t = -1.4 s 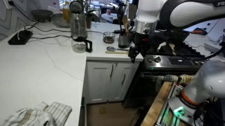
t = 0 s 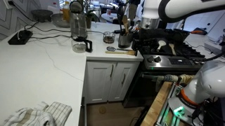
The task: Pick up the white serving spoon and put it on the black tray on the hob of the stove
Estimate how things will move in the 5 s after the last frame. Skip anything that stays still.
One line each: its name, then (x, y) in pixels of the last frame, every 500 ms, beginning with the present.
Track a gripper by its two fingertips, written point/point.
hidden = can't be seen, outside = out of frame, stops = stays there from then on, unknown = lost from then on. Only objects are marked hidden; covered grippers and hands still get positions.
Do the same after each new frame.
gripper: (148, 54)/(136, 56) (157, 51)/(145, 49) (173, 46)/(161, 44) (180, 41)/(168, 39) (180, 41)/(168, 39) (176, 43)/(167, 39) (169, 44)/(162, 39) (168, 44)/(161, 39) (164, 46)/(157, 42) (161, 47)/(157, 44) (161, 48)/(157, 45)

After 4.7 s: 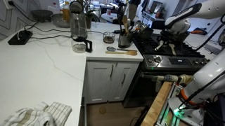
white serving spoon: (160, 44) (160, 45) (161, 45) (161, 44) (162, 41) (169, 40) (170, 40) (167, 42) (166, 42) stops
gripper: (161, 47)/(157, 45) (161, 48)/(157, 45) (161, 47)/(159, 46) (161, 47)/(159, 46) (161, 45)/(159, 44) (169, 42)/(167, 41) (173, 41)/(171, 40) (168, 43)/(166, 43) (168, 44)/(165, 42) (171, 40)/(164, 37) (170, 37)/(162, 34)

